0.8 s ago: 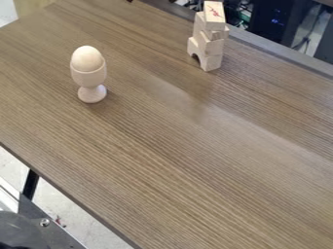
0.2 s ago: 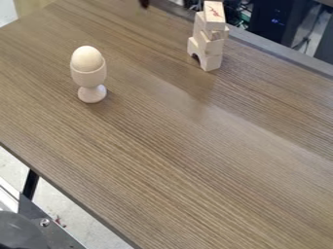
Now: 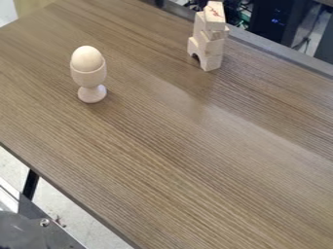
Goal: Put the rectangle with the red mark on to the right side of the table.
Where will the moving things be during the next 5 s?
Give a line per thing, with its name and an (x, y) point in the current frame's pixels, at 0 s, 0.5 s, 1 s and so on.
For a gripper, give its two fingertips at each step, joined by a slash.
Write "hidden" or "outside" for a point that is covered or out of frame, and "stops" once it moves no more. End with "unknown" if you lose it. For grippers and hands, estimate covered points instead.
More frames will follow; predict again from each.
wooden block with red mark: (214, 16) (214, 16) (214, 16) (214, 16) (214, 16) (214, 16) (214, 16) (217, 11) (219, 6) (222, 2) (245, 30)
black robot gripper: (159, 7)/(202, 8) (176, 6)/(219, 8) (188, 6)/(231, 8) (190, 9)/(233, 12) (191, 12)/(234, 15) (191, 12)/(234, 16) (192, 12)/(234, 16) (197, 10)/(235, 13) (202, 7)/(236, 10) (208, 4)/(237, 7) (229, 34)/(258, 41)

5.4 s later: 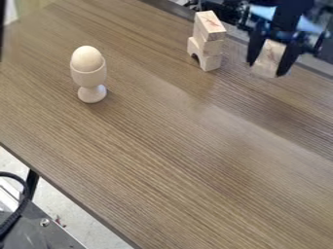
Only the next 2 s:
wooden block with red mark: (268, 59) (258, 95) (258, 101) stops
black robot gripper: (250, 65)/(278, 75) (242, 98)/(268, 110) (241, 106)/(266, 116) (232, 82)/(264, 95) (222, 59)/(261, 74)

